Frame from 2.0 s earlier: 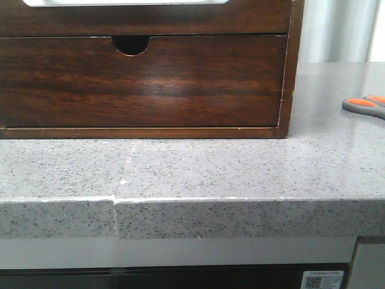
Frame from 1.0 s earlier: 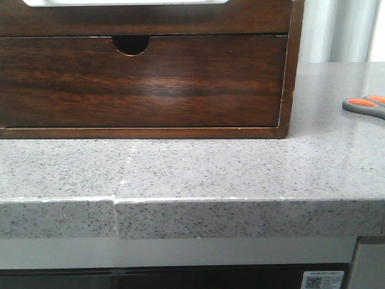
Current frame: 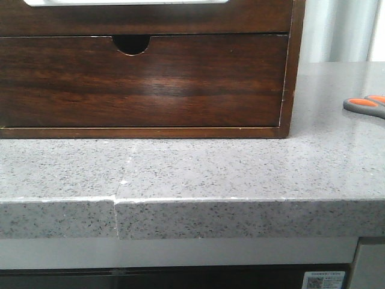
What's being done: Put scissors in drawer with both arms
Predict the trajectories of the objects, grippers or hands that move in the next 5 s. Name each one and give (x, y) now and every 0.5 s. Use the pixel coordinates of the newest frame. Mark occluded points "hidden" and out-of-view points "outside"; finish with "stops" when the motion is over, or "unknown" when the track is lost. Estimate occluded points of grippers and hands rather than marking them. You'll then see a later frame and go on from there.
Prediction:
wooden drawer with white handle: (142, 16) (142, 16) (142, 16) (142, 16) (142, 16) (142, 16) (142, 16) (145, 16) (150, 16) (155, 16) (156, 20)

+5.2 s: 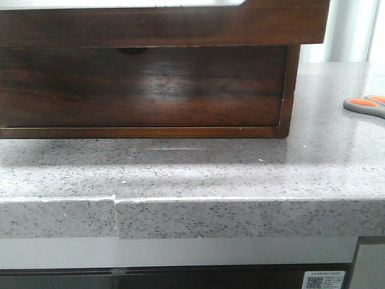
scissors with grey and orange handles: (372, 107) (372, 107) (372, 107) (372, 107) (372, 107) (372, 107) (373, 98) hidden hidden hidden hidden

